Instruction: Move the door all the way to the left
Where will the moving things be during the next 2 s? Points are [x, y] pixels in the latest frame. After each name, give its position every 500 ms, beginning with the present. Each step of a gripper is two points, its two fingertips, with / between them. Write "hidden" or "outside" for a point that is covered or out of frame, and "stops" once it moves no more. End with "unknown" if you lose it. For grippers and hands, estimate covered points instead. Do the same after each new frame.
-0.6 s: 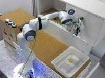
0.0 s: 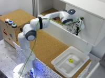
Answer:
white sliding cabinet door: [82, 24] [81, 23] [78, 22] [73, 19] [68, 17]
gripper: [80, 28]/[76, 26] [78, 27]/[77, 26] [75, 25]/[74, 24] [71, 23]/[69, 22] [65, 20]/[64, 19]

